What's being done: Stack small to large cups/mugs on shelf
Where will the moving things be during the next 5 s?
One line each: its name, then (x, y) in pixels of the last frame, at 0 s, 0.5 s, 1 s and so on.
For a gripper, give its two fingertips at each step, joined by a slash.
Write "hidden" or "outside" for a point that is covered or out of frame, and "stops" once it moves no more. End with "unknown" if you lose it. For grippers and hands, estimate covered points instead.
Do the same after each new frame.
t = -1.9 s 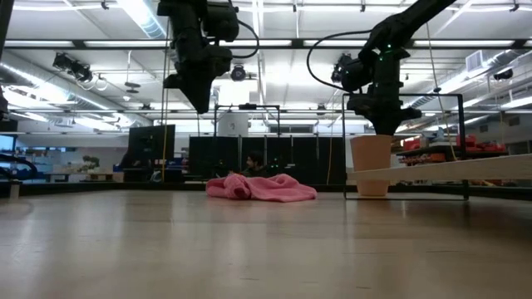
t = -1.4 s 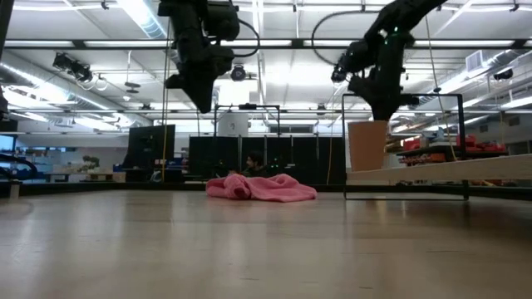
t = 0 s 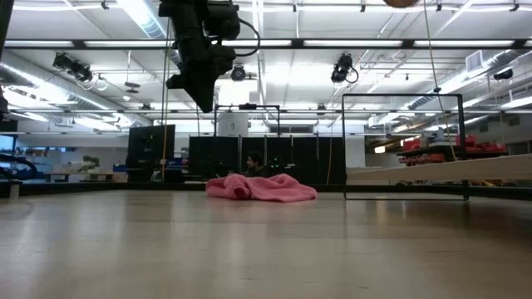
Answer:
terracotta-colored cup: (402, 1) (500, 51) (508, 72) (514, 88) stops
robot's left gripper: (207, 113)/(209, 112) (207, 113)/(209, 112) (207, 113)/(209, 112) (207, 113)/(209, 112) (207, 113)/(209, 112) (206, 113)/(209, 112) (203, 114)/(207, 112) (173, 101)/(176, 100) (125, 61)/(128, 60) (73, 5)/(75, 2) outside
robot's right gripper: outside (488, 36)/(488, 36) (493, 62)/(493, 62) (493, 66)/(493, 66) (494, 64)/(491, 68) (495, 62)/(490, 70) (489, 38)/(487, 49) (471, 18)/(470, 30) (457, 16)/(457, 27) stops

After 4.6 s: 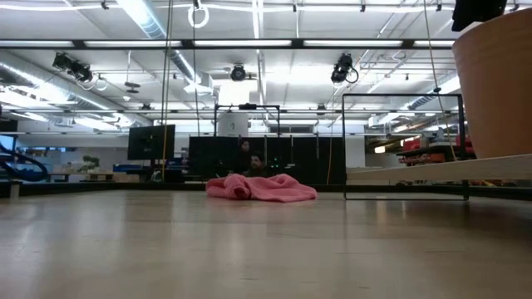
robot's left gripper: outside outside outside outside outside outside outside outside outside (132, 2)/(132, 2) (228, 43)/(228, 43)
robot's right gripper: (458, 17)/(458, 27) (453, 19)/(452, 29) (447, 20)/(447, 30) (447, 20)/(447, 30) (447, 20)/(447, 30) (447, 20)/(447, 29) (447, 20)/(447, 29) (447, 20)/(447, 30) (447, 20)/(446, 29) (447, 16)/(445, 26) (445, 14)/(444, 24)

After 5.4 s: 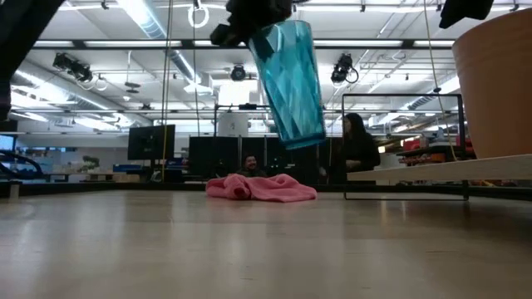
translucent blue tumbler: (290, 84) (297, 106) (305, 128) (306, 137) (305, 139) (305, 140) (321, 139) stops
robot's left gripper: (261, 63)/(261, 63) (278, 92)/(278, 92) (281, 103)/(281, 103) (279, 106)/(281, 105) (278, 105)/(283, 102) (278, 106)/(285, 101) (296, 97)/(304, 90) (269, 75)/(277, 67) (232, 83)/(238, 81) (203, 129)/(209, 128) (222, 135)/(227, 134)
robot's right gripper: (445, 14)/(444, 24) (439, 12)/(438, 22) (435, 12)/(434, 22) (434, 11)/(434, 21) (434, 11)/(434, 21) (430, 7)/(430, 18) (395, 5)/(396, 16) (369, 23)/(371, 34) (349, 34)/(352, 45) (329, 52)/(332, 60) (325, 79)/(329, 85)

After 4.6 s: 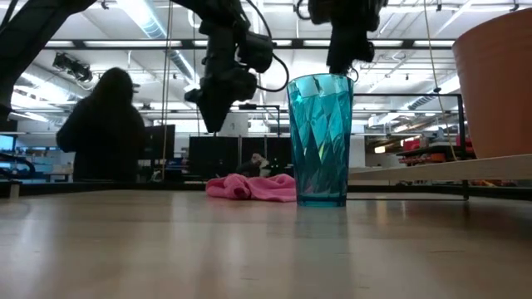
translucent blue tumbler: (321, 139) (321, 139) (321, 139) (321, 139) (321, 139) (324, 139) (328, 139) (336, 97) (375, 61) (427, 70) (437, 104)
robot's left gripper: (210, 133)/(215, 132) (222, 135)/(228, 134) (226, 135)/(232, 133) (228, 135)/(234, 133) (229, 135)/(235, 133) (230, 135)/(236, 133) (233, 135)/(238, 133) (238, 134)/(244, 132) (240, 134)/(246, 132) (244, 133)/(250, 131) (244, 133)/(250, 131)
robot's right gripper: (327, 61)/(330, 68) (325, 79)/(329, 86) (326, 90)/(329, 96) (326, 99)/(329, 104) (326, 102)/(329, 107) (326, 105)/(329, 109) (327, 107)/(328, 108) (331, 72)/(331, 73) (360, 28)/(360, 28) (416, 47)/(416, 47) (427, 79)/(427, 79)

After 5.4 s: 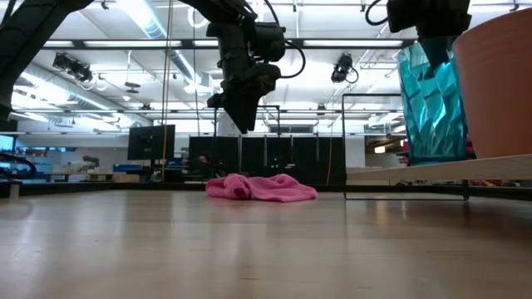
robot's left gripper: (244, 133)/(250, 131) (244, 133)/(250, 131) (244, 133)/(250, 131) (245, 133)/(250, 131) (240, 84)/(246, 79) (219, 6)/outside outside outside outside outside outside
robot's right gripper: (426, 76)/(426, 77) (429, 78)/(429, 80) (428, 77)/(429, 81) (435, 71)/(436, 76) (430, 12)/(431, 20) outside outside outside outside outside outside

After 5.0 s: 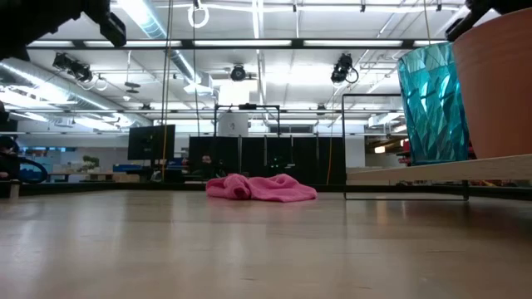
robot's left gripper: outside outside (151, 12)/outside (153, 25)/(145, 13) (153, 25)/(145, 13) (153, 25)/(145, 13) (153, 25)/(145, 13) (153, 24)/(145, 13) (153, 39)/(145, 29) (155, 41)/(149, 31) (145, 44)/(139, 35)
robot's right gripper: outside outside outside outside (422, 14)/(416, 23) (407, 51)/(407, 57) (417, 68)/(421, 72) (423, 92)/(428, 96) (421, 105)/(427, 107) stops

